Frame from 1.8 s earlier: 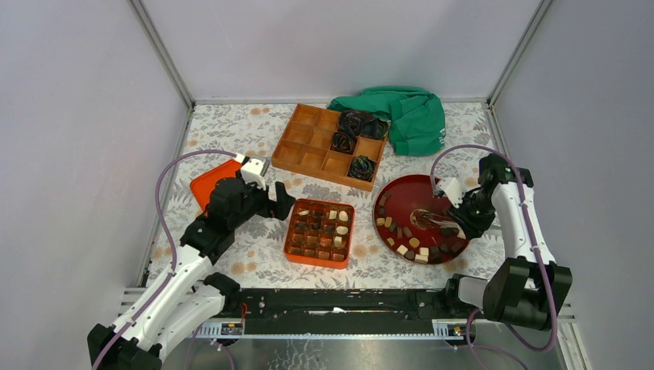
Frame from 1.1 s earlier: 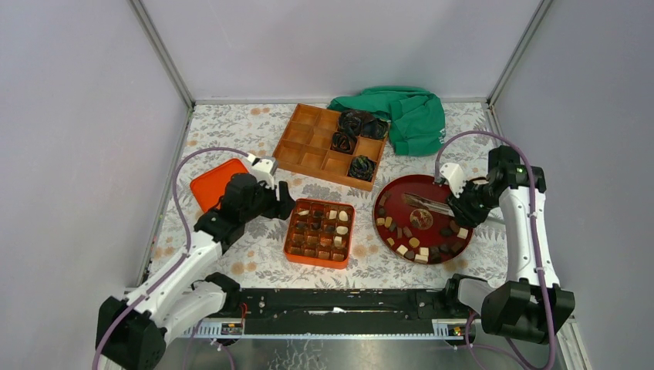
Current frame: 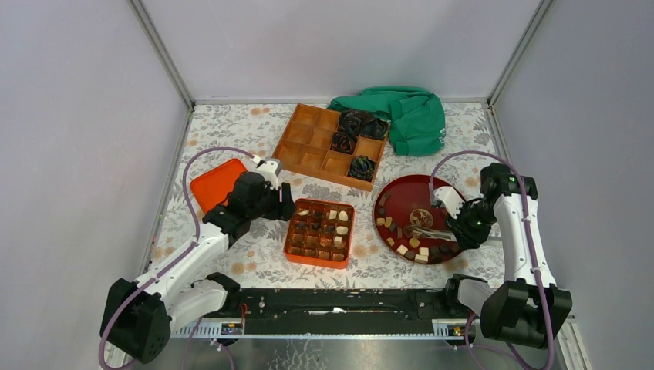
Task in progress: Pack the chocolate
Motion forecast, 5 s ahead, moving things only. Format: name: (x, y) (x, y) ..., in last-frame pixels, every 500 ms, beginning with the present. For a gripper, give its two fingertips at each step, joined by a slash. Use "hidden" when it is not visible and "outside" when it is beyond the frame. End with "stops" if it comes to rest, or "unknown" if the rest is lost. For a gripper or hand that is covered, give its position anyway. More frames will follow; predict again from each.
metal tongs: (457, 236) (454, 239) (457, 225) (451, 231) (451, 232) (451, 233) (449, 229) (444, 219) (437, 219) (429, 219) (410, 221)
brown chocolate piece: (408, 232) (408, 232) (408, 232) (408, 232) (408, 232) (407, 231) (405, 221) (399, 207) (389, 205) (377, 205) (356, 213)
robot's left gripper: (279, 202)/(296, 206) (280, 202)/(296, 206) (280, 202)/(296, 206) (280, 202)/(296, 206) (280, 202)/(296, 206) (280, 202)/(297, 206) (280, 203)/(297, 206) (284, 205)/(299, 207) (290, 207)/(298, 207) (295, 204)/(295, 204) (288, 195)/(288, 195)
robot's right gripper: (461, 248)/(464, 242) (459, 252)/(463, 245) (460, 239)/(464, 232) (458, 244)/(463, 236) (457, 247)/(462, 239) (456, 245)/(460, 238) (454, 238)/(458, 231) (446, 230)/(450, 224) (440, 231)/(444, 225) (429, 232)/(432, 225) (414, 223)/(416, 215)

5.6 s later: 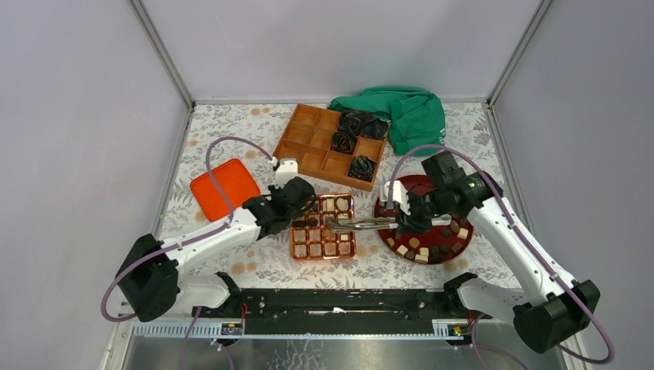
metal tongs: (388, 223) (382, 228) (382, 226) (395, 215) (428, 207) (449, 216) (464, 216) (464, 222) (460, 230) stops
brown chocolate piece: (330, 224) (331, 236) (331, 240) stops
robot's left gripper: (290, 203)/(290, 203) (292, 209)/(292, 209) (291, 209)/(291, 209) (283, 209)/(298, 207) (282, 193)/(308, 194) (303, 181)/(325, 197) (293, 188)/(316, 203) stops
robot's right gripper: (397, 231)/(396, 223) (389, 234)/(388, 226) (389, 238)/(387, 224) (400, 225)/(401, 214) (427, 221)/(434, 211) (445, 227)/(455, 218) (471, 228)/(482, 221) (467, 234)/(477, 227) (461, 246)/(470, 238) (459, 245)/(468, 238) (457, 246)/(463, 241)

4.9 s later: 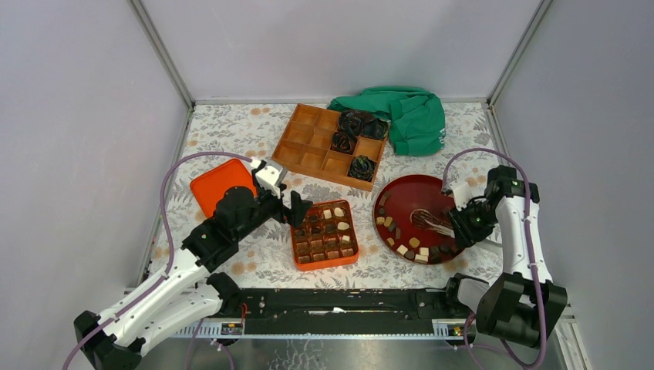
orange compartmented chocolate box: (324, 235) (324, 235) (324, 235) (324, 235) (324, 235) (323, 235) (319, 230) (318, 215) (322, 214) (329, 225) (331, 231)
metal tongs: (460, 234) (458, 232) (456, 225) (442, 210) (437, 210) (437, 210) (434, 212) (427, 211) (408, 215) (383, 223) (371, 225)
brown chocolate piece: (331, 243) (331, 243) (331, 243) (331, 243) (331, 243) (330, 243) (325, 239) (325, 223) (329, 222) (336, 233) (338, 239)
robot's left gripper: (287, 186)/(312, 201) (288, 186)/(312, 201) (290, 188)/(314, 202) (292, 214)/(306, 211) (285, 225)/(296, 222) (291, 228)/(294, 227) (288, 223)/(288, 223) (287, 203)/(287, 203) (286, 202)/(286, 202) (294, 220)/(294, 220) (297, 224)/(297, 224)
robot's right gripper: (457, 246)/(464, 241) (455, 244)/(463, 239) (453, 237)/(459, 233) (438, 223)/(444, 218) (433, 222)/(438, 217) (433, 223)/(438, 218) (432, 227)/(436, 222) (426, 221)/(429, 214) (411, 222)/(412, 213) (387, 233)/(386, 225) (376, 231)/(375, 222)

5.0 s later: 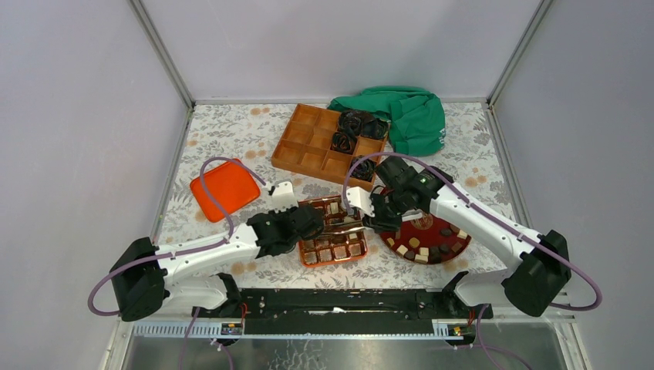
metal tongs: (370, 225) (380, 221) (401, 213) (409, 205) (404, 194) (402, 183) (401, 181) (401, 185) stops
robot's left gripper: (297, 224)/(297, 224) (295, 224)/(295, 224) (287, 224)/(296, 221) (287, 215)/(310, 209) (342, 205)/(354, 204) (365, 182)/(380, 168) (366, 181)/(381, 166) (359, 191)/(375, 183) (370, 175)/(384, 162) (384, 172)/(389, 167) (387, 173)/(391, 169)
robot's right gripper: (376, 231)/(375, 222) (380, 237)/(378, 223) (405, 225)/(407, 217) (411, 216)/(414, 211) (400, 202)/(402, 198) (397, 193)/(399, 189) (395, 192)/(398, 188) (397, 198)/(399, 194) stops

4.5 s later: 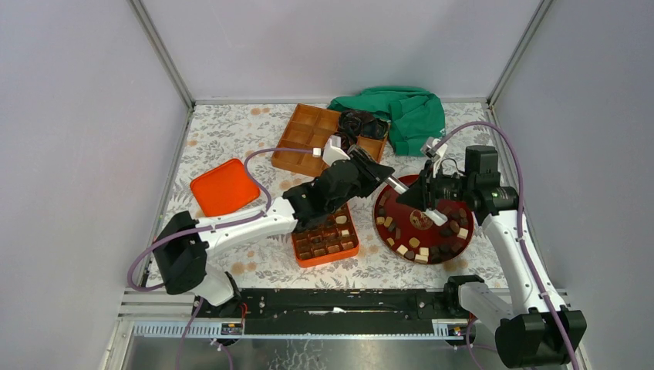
metal tongs: (400, 187) (400, 189) (400, 190) (403, 191) (403, 190) (418, 198) (442, 211) (444, 231) stops
robot's left gripper: (385, 171)/(389, 167) (387, 173)/(391, 169) (387, 178)/(395, 167) (378, 185)/(390, 170) (364, 193)/(379, 184) (308, 179)/(327, 182) (274, 186)/(300, 199) (262, 193)/(289, 203) stops
robot's right gripper: (396, 198)/(399, 194) (394, 198)/(399, 190) (394, 196)/(396, 192) (393, 197)/(397, 191) (395, 199)/(401, 192) (412, 206)/(418, 197) (440, 222)/(446, 213) (441, 241)/(446, 233) stops

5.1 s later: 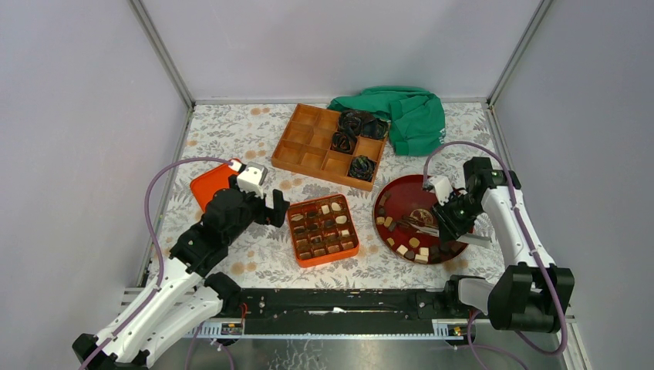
metal tongs: (447, 233) (444, 222) (436, 214) (427, 210) (413, 208) (391, 209) (377, 219) (360, 226) (358, 228) (358, 229) (400, 215)
oblong brown chocolate piece: (404, 223) (398, 210) (388, 198) (377, 193) (359, 196) (333, 208) (319, 230) (311, 240) (312, 245) (311, 245) (305, 244)
robot's left gripper: (261, 192)/(288, 201) (262, 192)/(289, 202) (280, 210)/(290, 207) (286, 216)/(290, 215) (287, 210)/(287, 210) (286, 202)/(286, 202) (291, 207)/(291, 207) (296, 217)/(296, 217) (297, 219)/(297, 219) (294, 219)/(294, 219) (284, 218)/(285, 217)
robot's right gripper: (442, 240)/(447, 236) (445, 229)/(450, 224) (431, 221)/(435, 215) (424, 216)/(428, 211) (409, 222)/(411, 215) (394, 217)/(394, 208) (383, 226)/(381, 217) (363, 232)/(362, 224) (361, 235)/(358, 225) (362, 238)/(360, 228) (397, 224)/(399, 217)

